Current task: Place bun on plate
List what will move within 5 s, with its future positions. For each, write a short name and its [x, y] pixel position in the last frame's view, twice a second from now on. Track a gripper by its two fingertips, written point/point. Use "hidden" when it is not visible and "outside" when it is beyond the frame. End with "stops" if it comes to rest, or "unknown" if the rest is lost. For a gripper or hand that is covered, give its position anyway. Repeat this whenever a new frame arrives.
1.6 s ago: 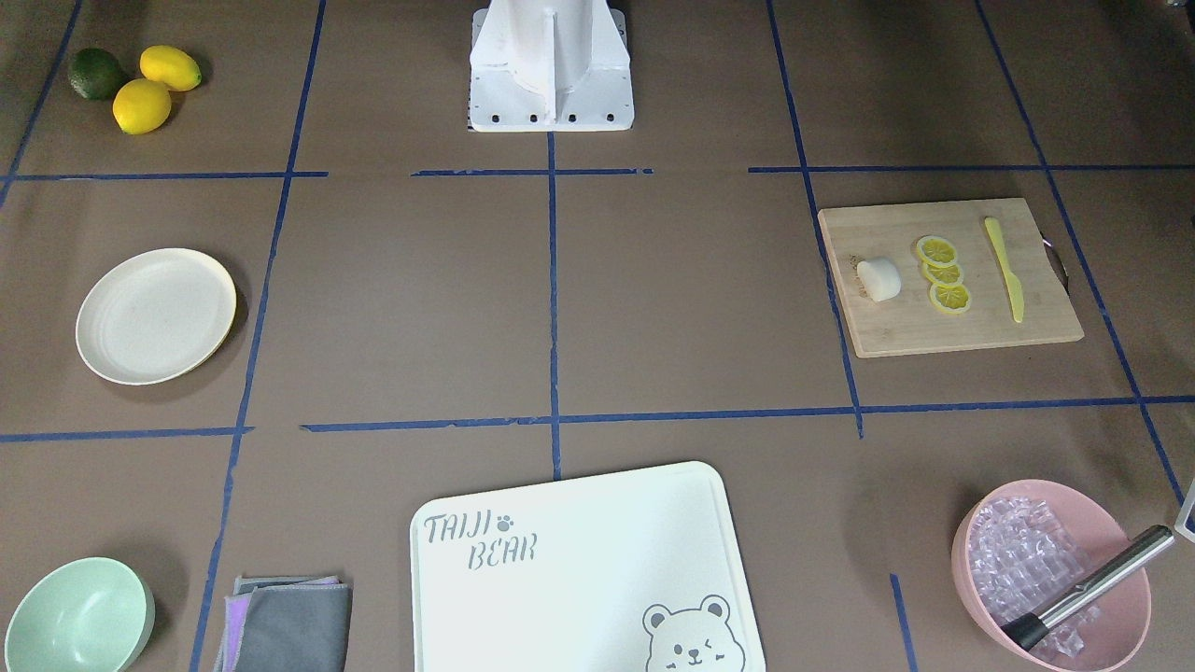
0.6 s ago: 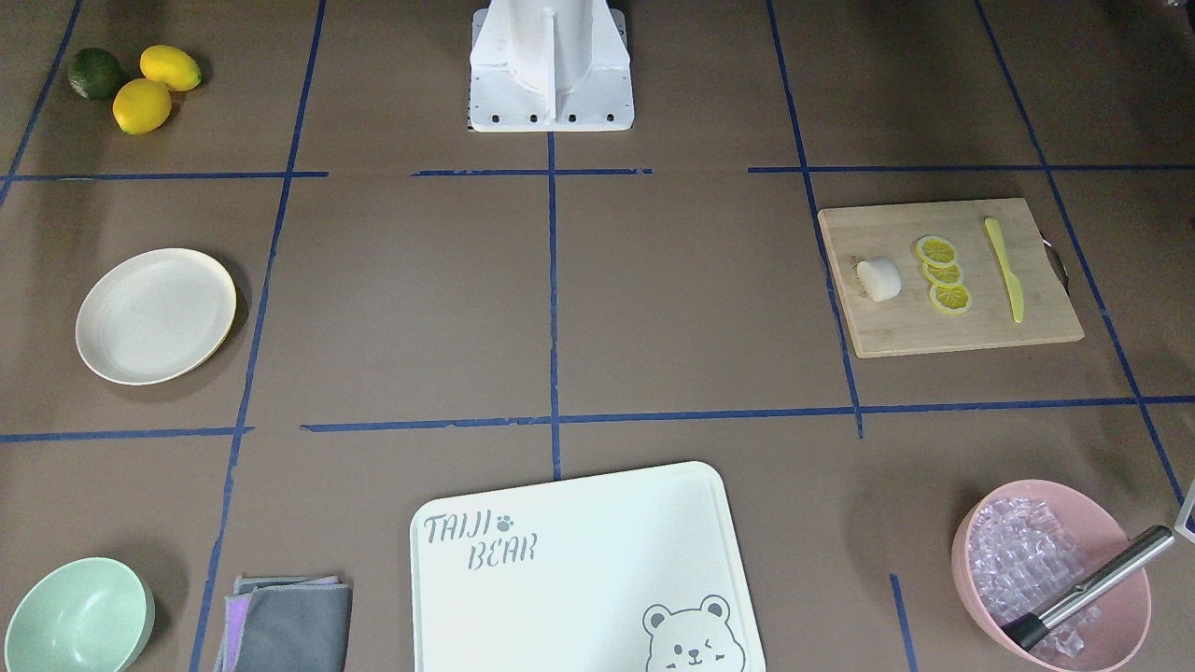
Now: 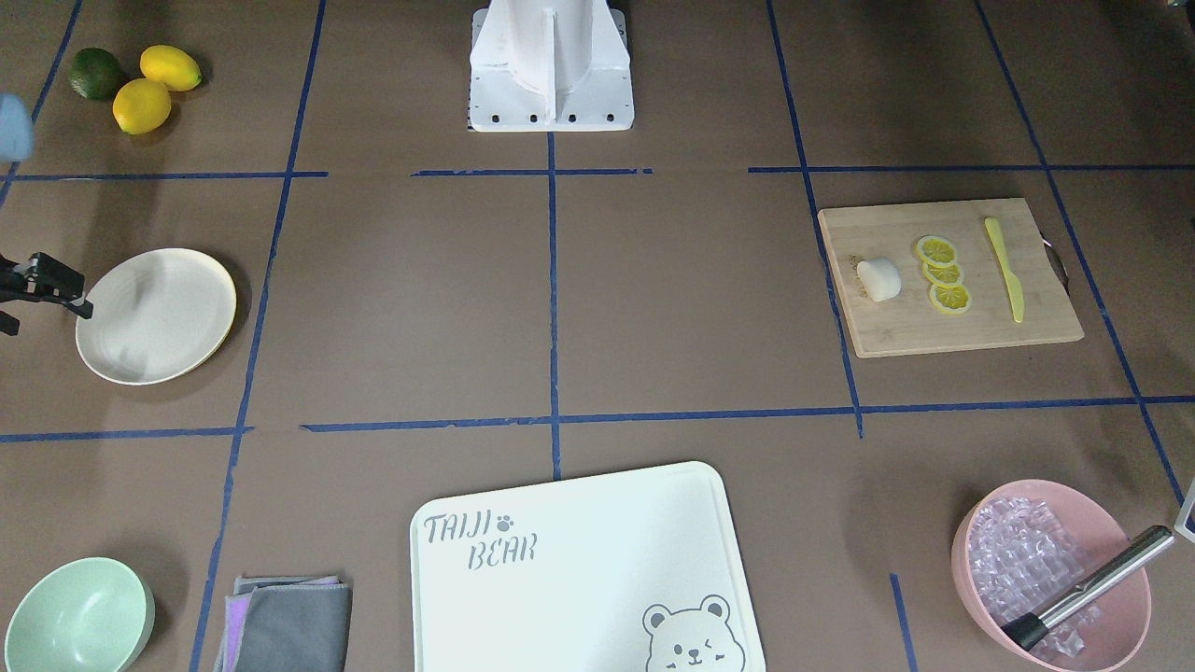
round white plate: [157, 315] [164, 315] [172, 315] [256, 315] [367, 312] [480, 302] [555, 296] stops
robot's right gripper: [89, 315]/[20, 330] [116, 320]/[58, 334] [102, 330]/[91, 332] [152, 338]/[149, 339] [319, 332]/[317, 333] [466, 310]/[463, 311] [489, 303]/[485, 304] [489, 306]/[440, 312] [309, 357]/[230, 368] outside outside

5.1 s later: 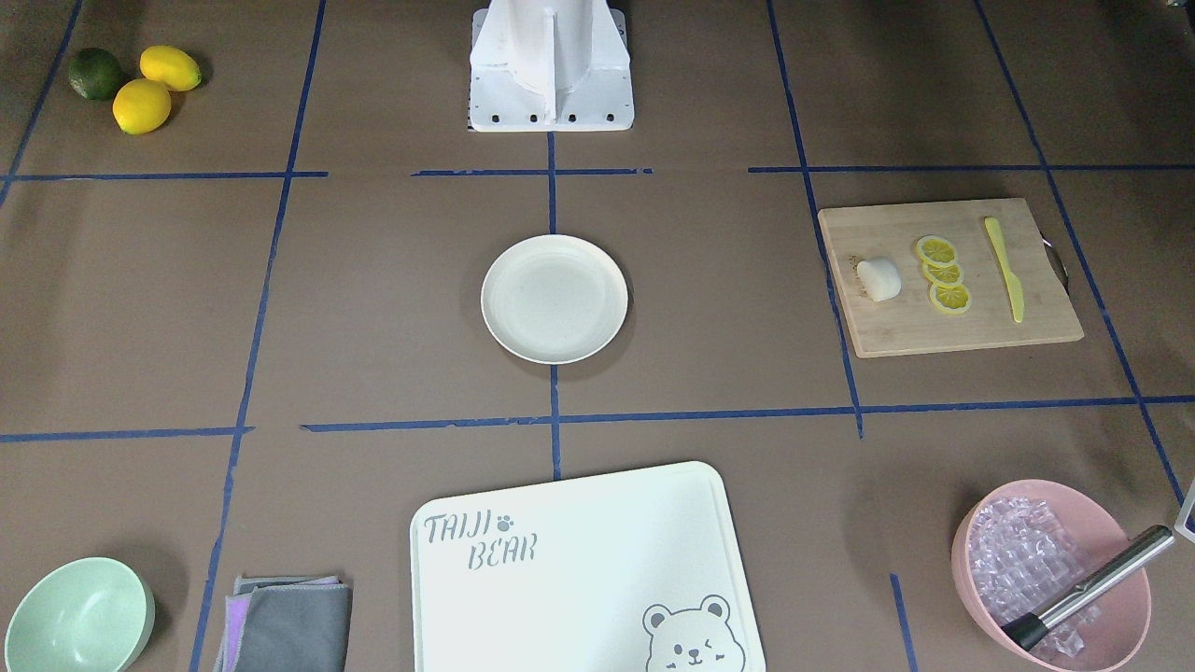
small white bun: [879, 280] [879, 280] [879, 280] [879, 280] [872, 282] [847, 289] [823, 295] [753, 295] [669, 293] [584, 290] [556, 289]
robot's left gripper: outside outside/[1188, 256] [1080, 256]/[1016, 249] [952, 251]/[893, 259] [909, 270]/[854, 279] [886, 280]/[861, 284] [838, 290]/[828, 292] [707, 287]/[695, 289] [577, 287]/[563, 290] [567, 288]/[539, 293] [610, 280]/[547, 285]

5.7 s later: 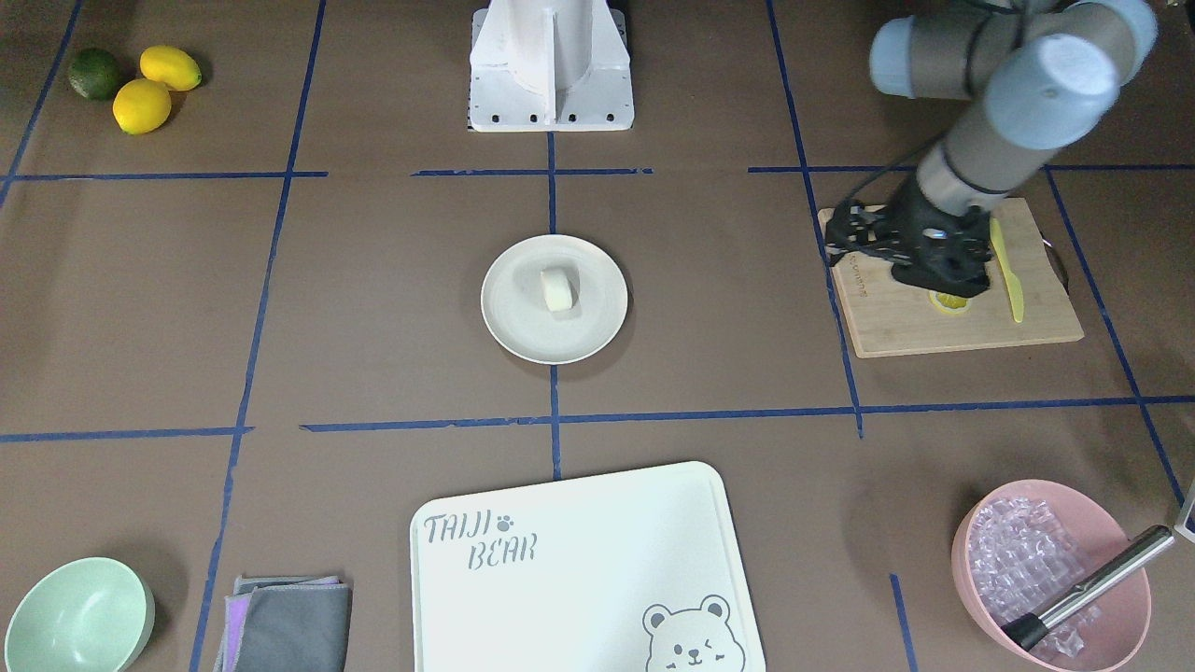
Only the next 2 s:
robot's left gripper: [900, 279]/[832, 263] [1162, 270]/[1092, 253] outside/[1169, 232] outside/[1188, 229] outside

